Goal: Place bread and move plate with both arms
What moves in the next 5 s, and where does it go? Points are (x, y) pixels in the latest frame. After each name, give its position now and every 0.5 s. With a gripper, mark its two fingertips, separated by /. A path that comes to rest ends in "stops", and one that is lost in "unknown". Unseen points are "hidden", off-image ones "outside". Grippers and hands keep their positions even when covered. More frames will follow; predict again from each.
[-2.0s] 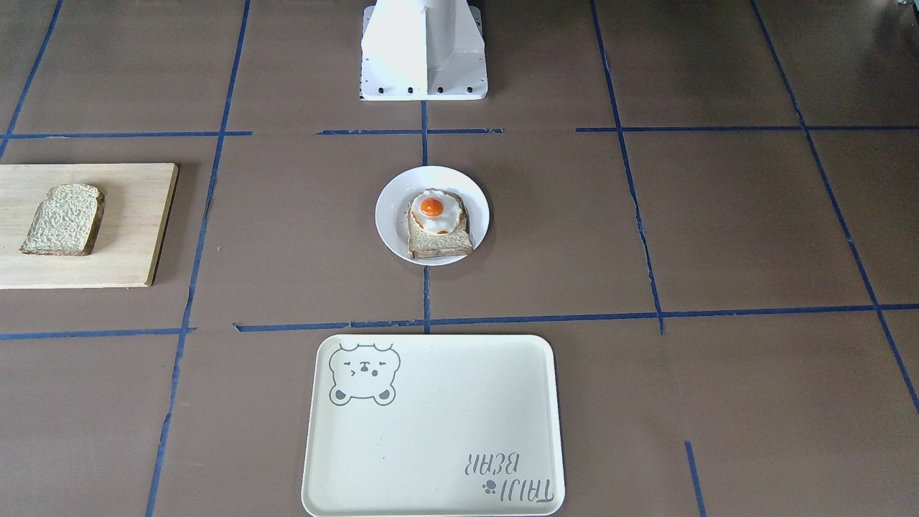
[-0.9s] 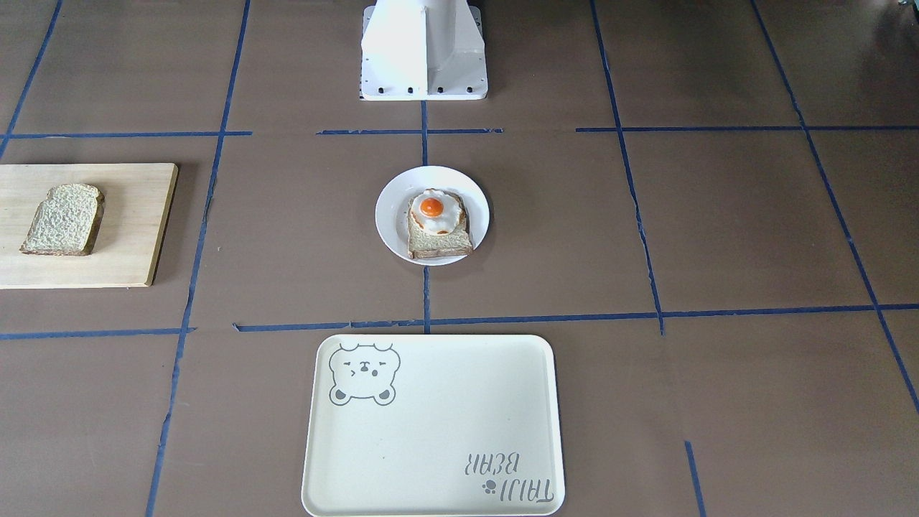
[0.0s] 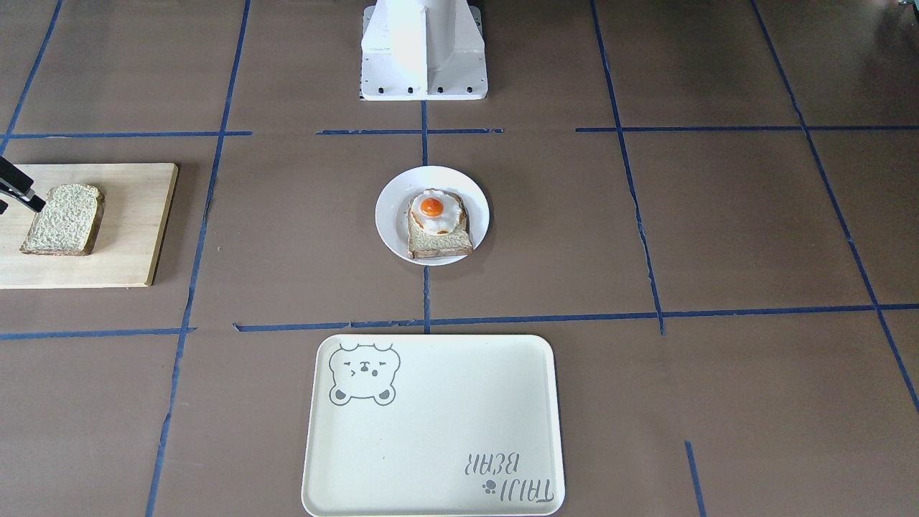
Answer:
plain bread slice: (65, 220) (65, 220) (65, 220) (68, 220) (71, 220) (78, 217) (86, 214) (102, 198) (172, 200) (255, 206) (326, 206)
robot's right gripper: (28, 191)/outside (46, 193)/(15, 194) (49, 190)/(21, 191) (56, 189)/(31, 190) (53, 190)/(38, 191) (45, 189)/(45, 189) (52, 183)/(52, 183) (60, 158)/(60, 158) (91, 158)/(91, 159) (187, 166)/(186, 166) (315, 162)/(314, 162)

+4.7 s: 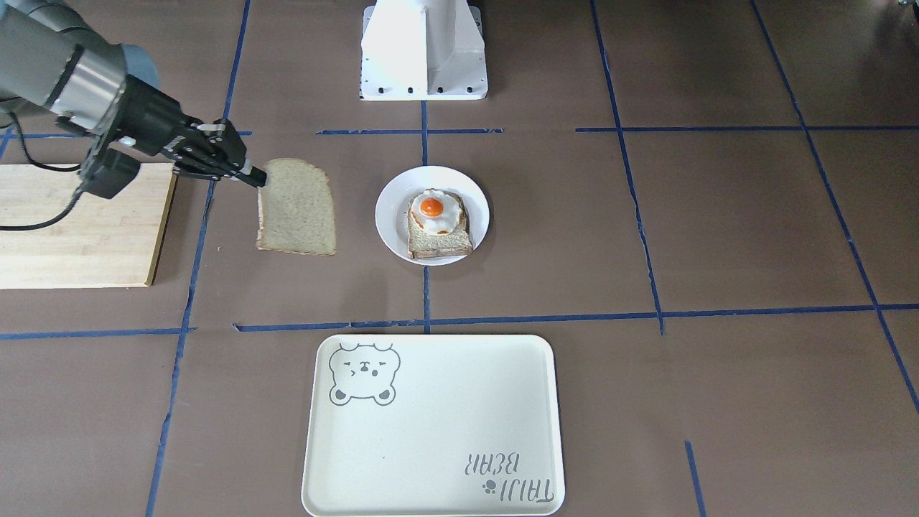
plain bread slice: (296, 208) (355, 204) (415, 200) (448, 202) (444, 211) (441, 218) stops
robot's left gripper: outside outside outside outside outside outside outside outside outside outside/(916, 144) (856, 179)/(803, 159)
robot's right gripper: (256, 166)/(256, 167) (362, 155)/(361, 156) (425, 161)/(424, 161) (422, 172)/(422, 172) (412, 192)/(412, 192) (409, 197)/(394, 204) (356, 210)/(308, 220) (183, 194)/(121, 207) outside outside outside

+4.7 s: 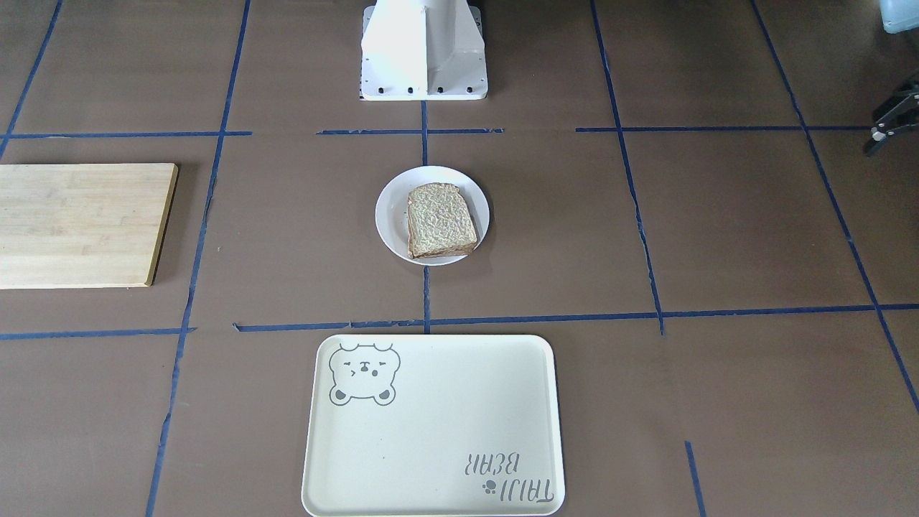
plain bread slice: (441, 218) (441, 218) (441, 218) (441, 218) (441, 218) (440, 218) (433, 217) (427, 218) (422, 219) (416, 222) (431, 294)
round white plate: (432, 215) (432, 215) (432, 215) (432, 215) (432, 215) (431, 216) (422, 216) (413, 218) (403, 221) (395, 225) (410, 296)
bread slice with fried egg: (438, 224) (438, 224) (438, 224) (438, 224) (438, 224) (437, 224) (430, 226) (422, 229) (415, 233) (409, 238) (425, 309)
robot's left gripper: outside/(873, 151) (771, 181)/(726, 159) (614, 181)/(574, 160) (549, 197)/(516, 177) (514, 211)/(483, 194) (489, 211)/(465, 200) (466, 208)/(460, 205) (458, 199)/(457, 199) (454, 186)/(453, 185) (449, 205)/(449, 204) (470, 303)/(469, 303)

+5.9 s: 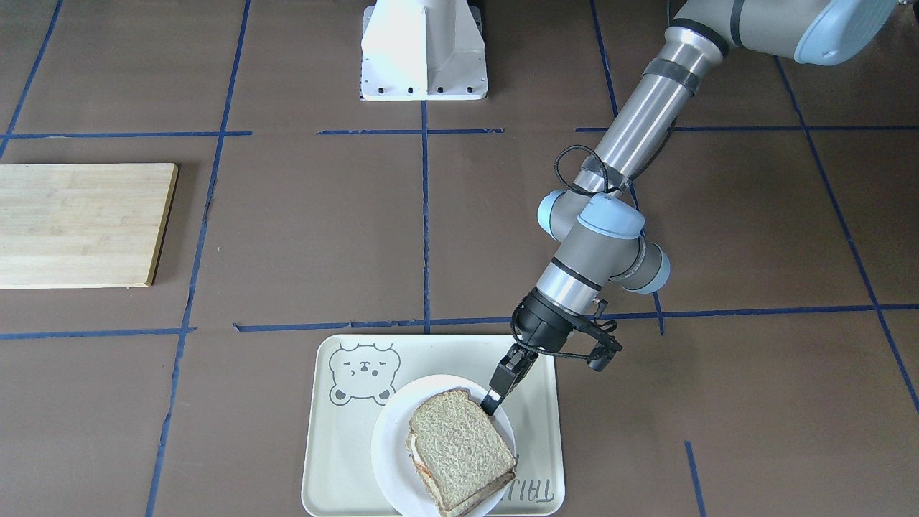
robot's left gripper: (489, 407)/(488, 408) (497, 398)/(480, 407) (536, 343)/(492, 355) (653, 280)/(592, 276) (833, 237)/(758, 224) outside/(885, 164) outside/(911, 151) stops

